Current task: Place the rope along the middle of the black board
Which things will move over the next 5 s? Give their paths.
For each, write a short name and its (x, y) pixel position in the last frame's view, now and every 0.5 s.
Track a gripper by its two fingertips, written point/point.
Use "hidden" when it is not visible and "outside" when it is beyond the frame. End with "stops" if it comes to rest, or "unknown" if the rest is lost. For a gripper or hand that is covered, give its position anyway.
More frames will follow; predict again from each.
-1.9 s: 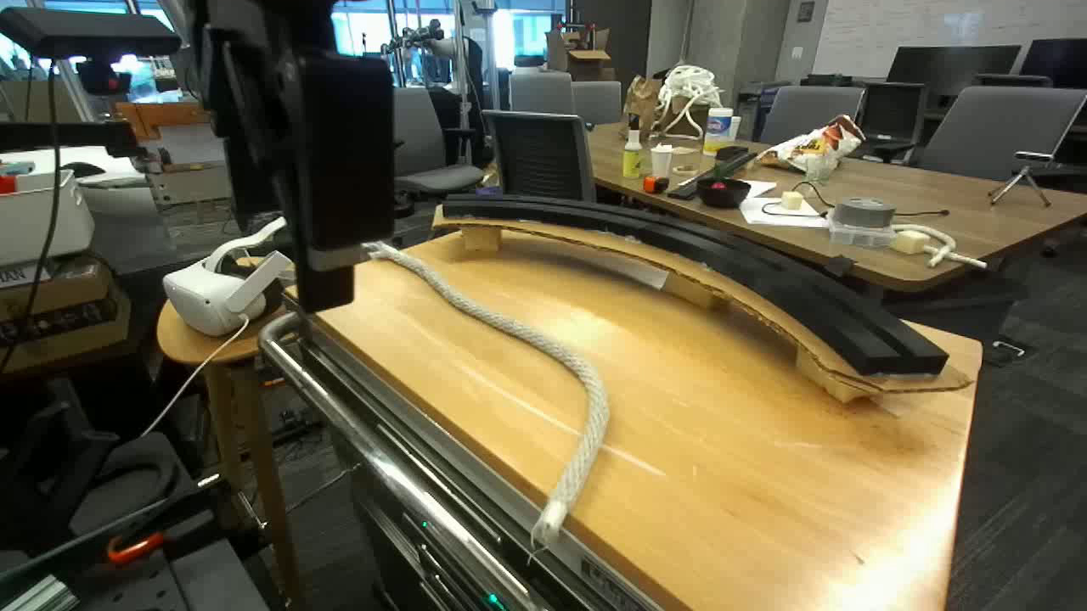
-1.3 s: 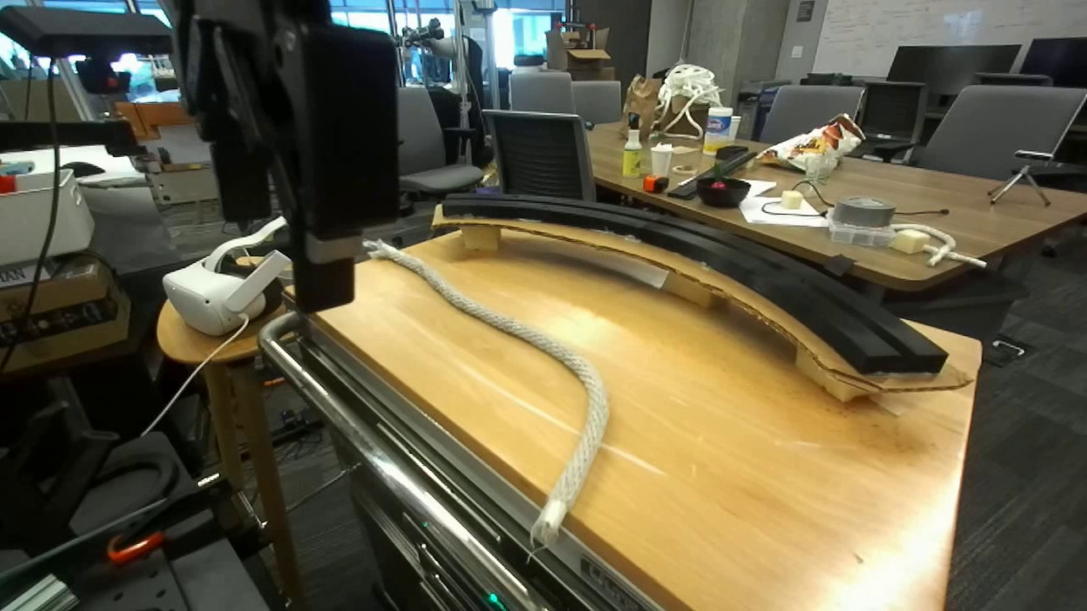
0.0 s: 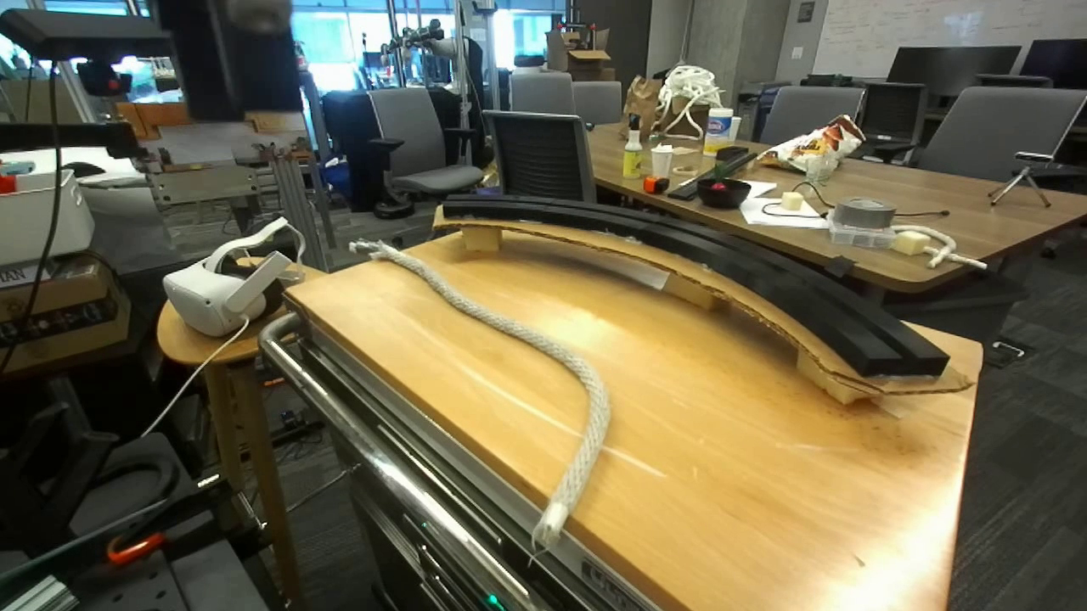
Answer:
gripper: (270, 113)/(220, 125) (419, 32)/(345, 73) (521, 7)/(406, 56) (642, 62)/(532, 83) (637, 158)/(538, 157) (622, 218)/(528, 209) (600, 295)/(517, 267) (622, 308)/(533, 300) (627, 313)/(537, 313) (667, 304)/(578, 330) (627, 305)/(550, 331)

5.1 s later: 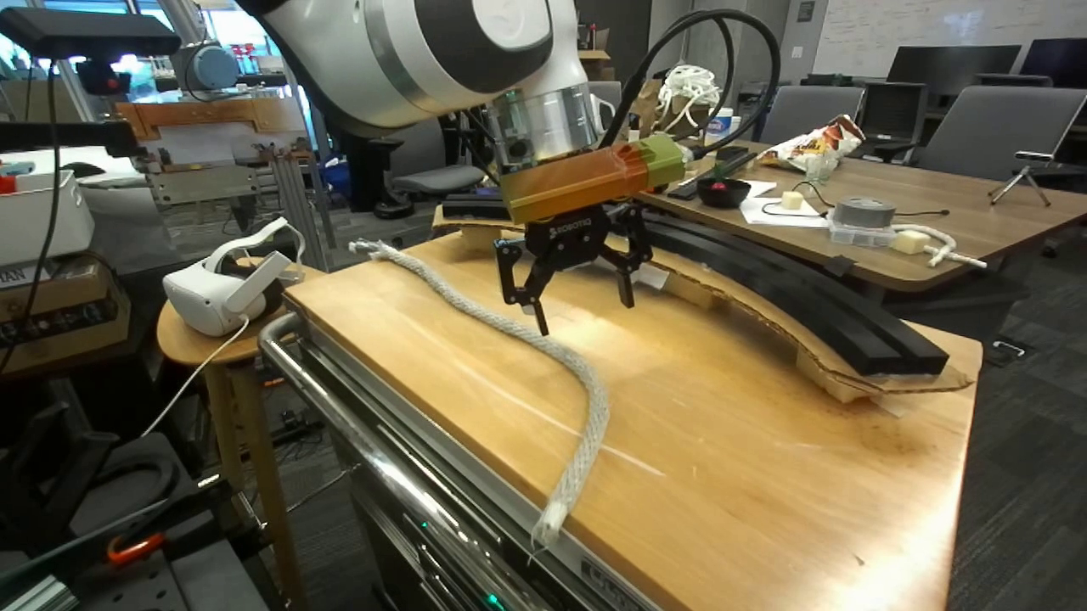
white rope: (535, 360) (540, 358) (548, 355) (573, 347) (628, 333) (723, 291) (732, 285) (717, 298) (690, 294) (680, 295) (673, 294)
gripper: (623, 307)/(547, 333) (629, 336)/(554, 365) (621, 361)/(577, 376) (613, 366)/(602, 370) (682, 339)/(670, 344) (828, 251)/(820, 259) (863, 238)/(855, 245) (853, 249)/(845, 256) (802, 254)/(796, 260) (795, 255)/(791, 260) (773, 269)/(769, 274)

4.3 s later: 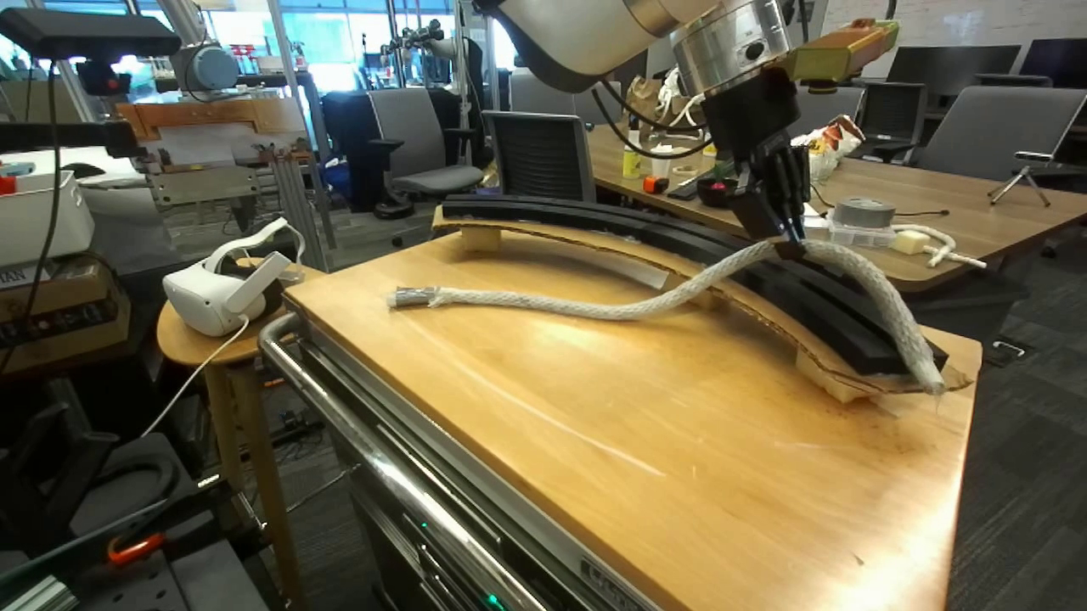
white rope: (683, 295) (676, 294) (669, 293) (662, 291) (662, 281) stops
gripper: (799, 255)/(794, 261) (783, 259)/(779, 265) (771, 270)/(767, 274) (764, 267)/(759, 271) (764, 258)/(758, 261) (777, 254)/(761, 262) (799, 242)/(753, 258) (823, 211)/(772, 237) (793, 230)/(744, 254) (698, 205)/(667, 226) (604, 228)/(590, 246)

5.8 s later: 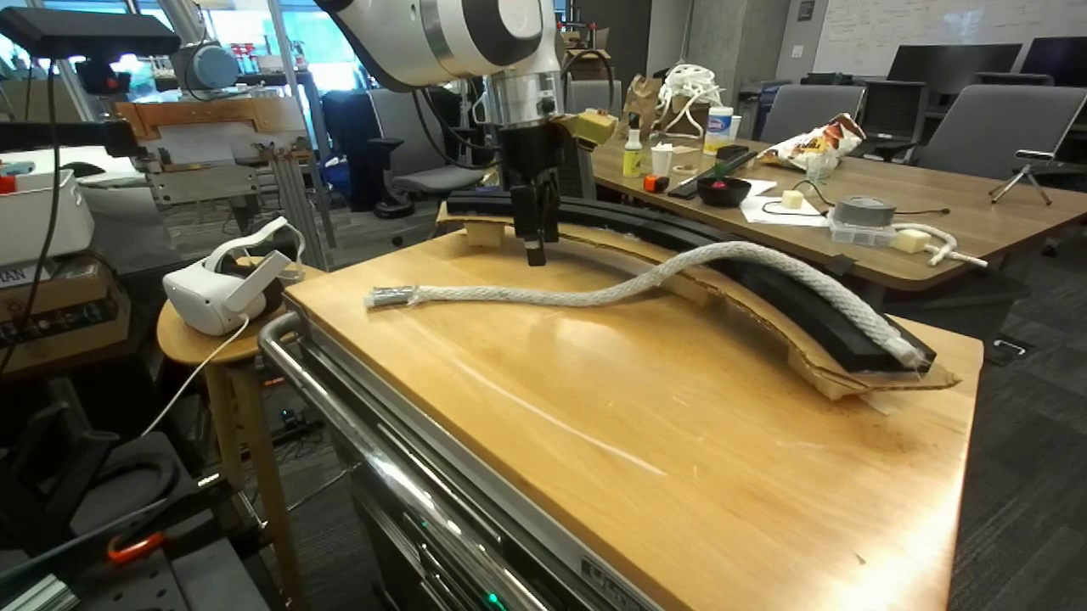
white rope: (656, 278) (656, 278) (656, 278) (656, 278) (659, 277) (669, 281) (681, 277) (693, 264) (705, 250) (714, 241) (722, 233)
gripper: (551, 245)/(539, 267) (505, 256)/(490, 276) (478, 277)/(450, 300) (469, 287)/(444, 308) (474, 291)/(467, 298) (488, 294)/(485, 297) (521, 253)/(519, 257) (565, 180)/(564, 184) (597, 124)/(596, 130) (626, 103)/(625, 108) (652, 74)/(652, 79)

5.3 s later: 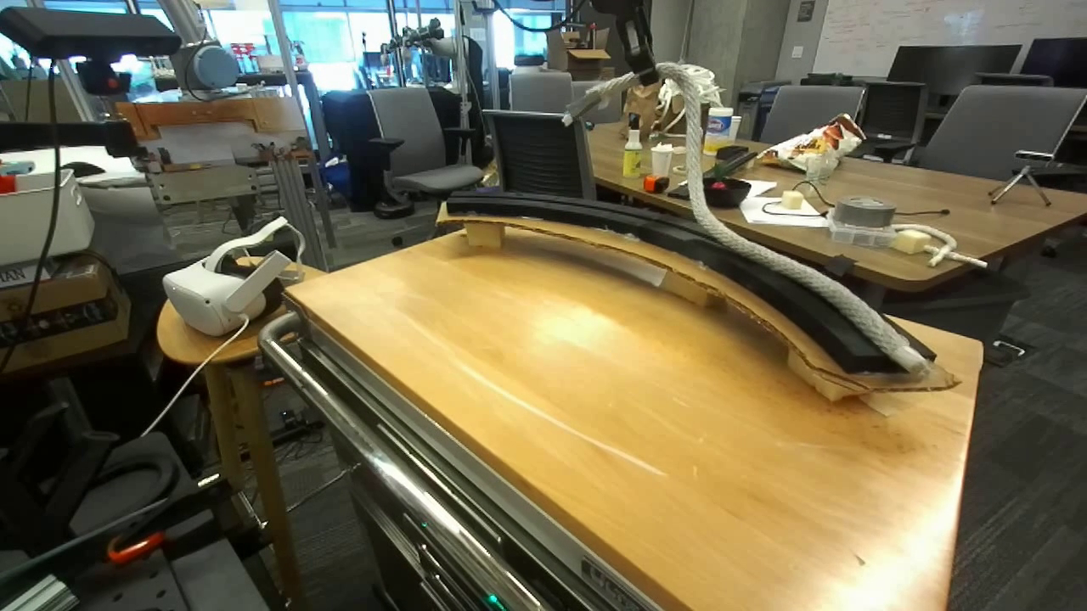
white rope: (727, 229) (722, 234) (710, 231) (701, 230) (693, 228) (689, 227) (687, 227) (685, 227) (681, 227) stops
gripper: (650, 79)/(651, 84) (639, 114)/(641, 119) (606, 125)/(608, 129) (582, 141)/(583, 145) (566, 157)/(567, 161) (558, 161)/(558, 165) (553, 166)/(553, 169) (549, 175)/(550, 178) (543, 186)/(543, 188) (532, 198)/(530, 200) (531, 198)/(528, 200)

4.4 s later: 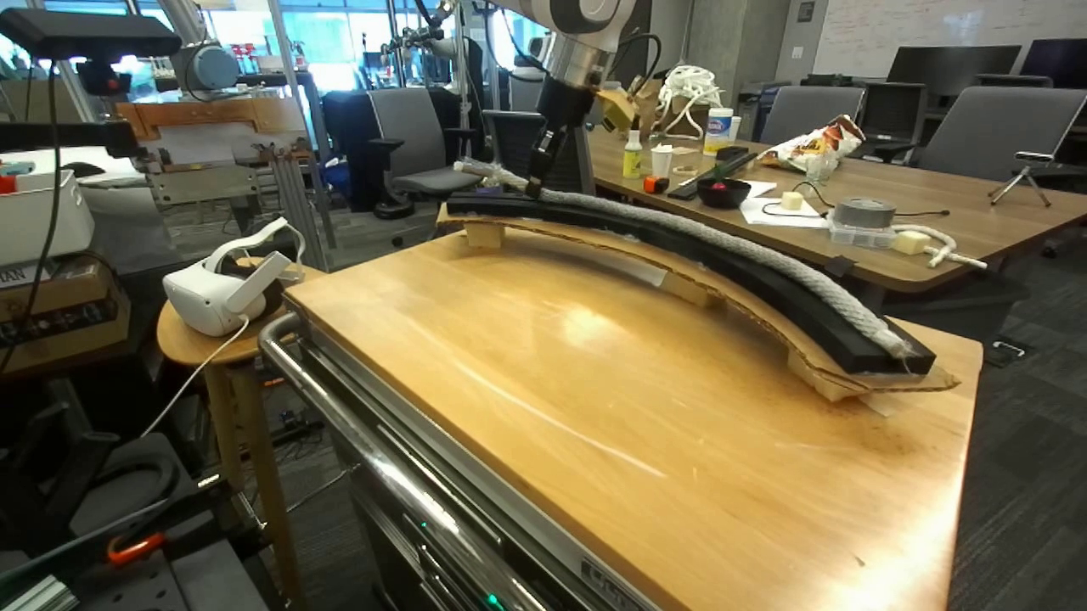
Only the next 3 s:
gripper: (534, 196)/(533, 198) (530, 198)/(528, 200) (537, 195)/(527, 202) (557, 181)/(541, 193) (582, 133)/(556, 154) stops

